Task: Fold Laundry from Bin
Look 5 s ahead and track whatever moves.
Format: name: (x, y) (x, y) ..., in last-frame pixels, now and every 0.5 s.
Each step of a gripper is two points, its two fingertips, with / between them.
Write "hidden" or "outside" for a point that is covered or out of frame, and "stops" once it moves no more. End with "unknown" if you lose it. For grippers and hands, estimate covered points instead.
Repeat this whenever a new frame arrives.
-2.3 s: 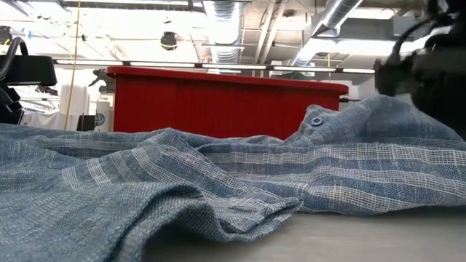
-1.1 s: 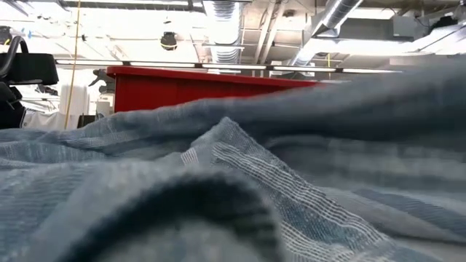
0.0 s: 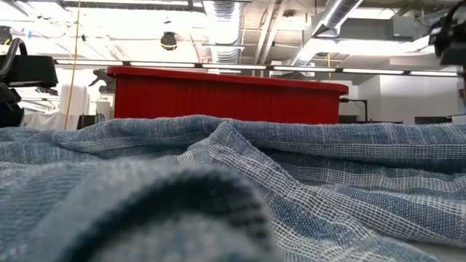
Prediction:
blue striped shirt: (229, 191) (232, 190) (233, 190) (231, 192) (228, 194) (226, 196) (226, 196) (226, 196) (224, 196) (221, 194) (219, 193)
left gripper: outside outside outside outside outside (194, 81)/(197, 77) (195, 131)/(199, 129) (188, 145)/(193, 144) (171, 125)/(176, 123) (145, 98)/(150, 96) (125, 80)/(130, 77)
right gripper: outside (454, 115)/(461, 114) (391, 102)/(396, 101) (373, 89)/(380, 89) (371, 76)/(381, 78) (369, 63)/(382, 66) (377, 59)/(387, 63) (373, 66)/(384, 70) (365, 85)/(375, 88) (359, 107)/(367, 110) (349, 125)/(355, 127)

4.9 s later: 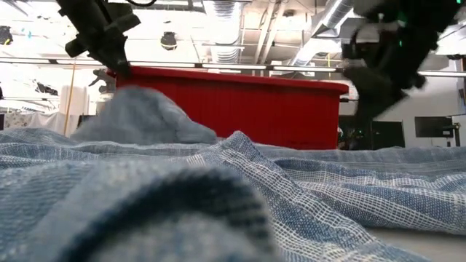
left gripper: (124, 77)/(129, 74) (128, 90)/(133, 88) (133, 104)/(137, 102) (139, 110)/(143, 109) (166, 91)/(170, 89) (189, 104)/(193, 102) (195, 123)/(198, 120) (193, 130)/(196, 128) (190, 139)/(194, 137) (186, 149)/(191, 147) (186, 149)/(190, 147)
right gripper: (354, 125)/(360, 127) (328, 125)/(333, 126) (302, 124)/(306, 126) (283, 117)/(287, 119) (323, 129)/(328, 130) (337, 153)/(342, 155) (333, 153)/(339, 154) (339, 142)/(344, 144) (343, 137)/(347, 139) stops

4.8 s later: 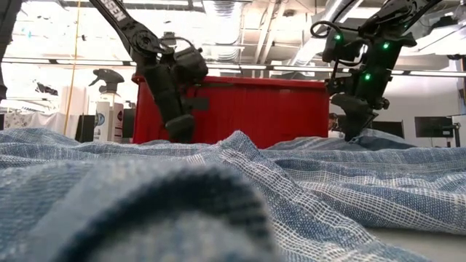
blue striped shirt: (224, 197) (224, 195) (225, 187) (222, 190) (219, 194) (220, 197) (221, 199) (221, 199) (221, 198) stops
left gripper: (184, 155)/(189, 154) (192, 129)/(196, 127) (177, 93)/(180, 90) (145, 86)/(149, 83) (131, 90)/(135, 88) (128, 94)/(133, 92) (122, 102)/(127, 99) (97, 135)/(103, 132) (80, 155)/(88, 153) (76, 157)/(86, 155) (71, 159)/(84, 156)
right gripper: (344, 139)/(349, 141) (346, 138)/(350, 141) (350, 116)/(354, 118) (365, 112)/(370, 114) (374, 113)/(382, 115) (373, 122)/(382, 123) (395, 142)/(403, 144) outside outside outside outside

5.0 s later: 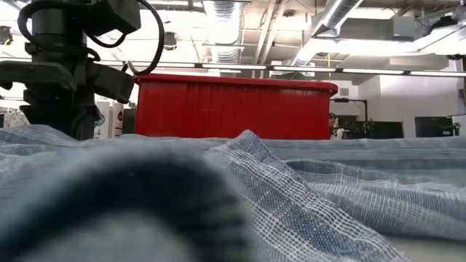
left gripper: (71, 159)/(84, 156) (40, 160)/(66, 156) (40, 160)/(66, 156) (71, 115)/(89, 116) (81, 104)/(93, 105) (69, 138)/(83, 135) (74, 151)/(89, 148) (79, 149)/(91, 146) (83, 146)/(92, 144) (57, 154)/(67, 153) (52, 154)/(63, 153)
right gripper: outside outside (427, 114)/(439, 114) (397, 143)/(414, 143) (380, 163)/(404, 163) (381, 168)/(409, 168) (368, 168)/(394, 168) (341, 167)/(363, 168) (315, 165)/(331, 167) (341, 167)/(354, 168) (345, 148)/(355, 149)

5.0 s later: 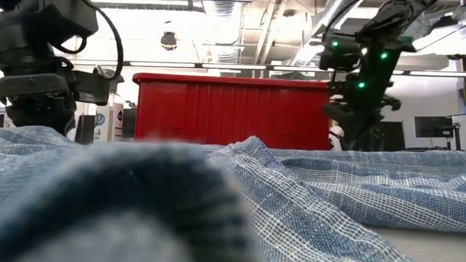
left gripper: (52, 154)/(63, 153) (95, 136)/(107, 134) (137, 117)/(151, 116) (154, 124)/(167, 123) (154, 142)/(167, 141) (160, 158)/(167, 156) (163, 148)/(168, 147) (164, 144)/(169, 142) stops
right gripper: (345, 148)/(355, 149) (348, 149)/(361, 150) (351, 150)/(367, 152) (357, 156)/(376, 157) (359, 163)/(377, 164) (363, 167)/(371, 167) (362, 161)/(375, 161) (360, 161)/(375, 162) (361, 166)/(371, 166) (363, 167)/(372, 167) (370, 165)/(384, 165)

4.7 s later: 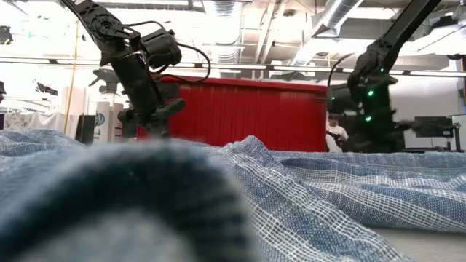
blue striped shirt: (221, 199) (221, 199) (221, 199) (221, 199) (221, 199) (221, 199) (221, 199) (221, 199) (221, 199) (221, 195) (224, 191)
left gripper: (164, 144)/(169, 142) (162, 144)/(167, 142) (162, 144)/(167, 142) (162, 144)/(167, 142) (162, 144)/(167, 142) (162, 144)/(167, 142) (162, 144)/(167, 142) (165, 143)/(170, 141) (174, 138)/(178, 135) (166, 116)/(170, 114) (158, 106)/(163, 103)
right gripper: (364, 166)/(375, 167) (373, 164)/(390, 164) (376, 167)/(390, 166) (372, 166)/(385, 166) (370, 166)/(381, 166) (369, 167)/(377, 167) (368, 167)/(374, 167) (372, 158)/(378, 158) (368, 148)/(374, 148) (372, 131)/(378, 131) (375, 121)/(381, 121)

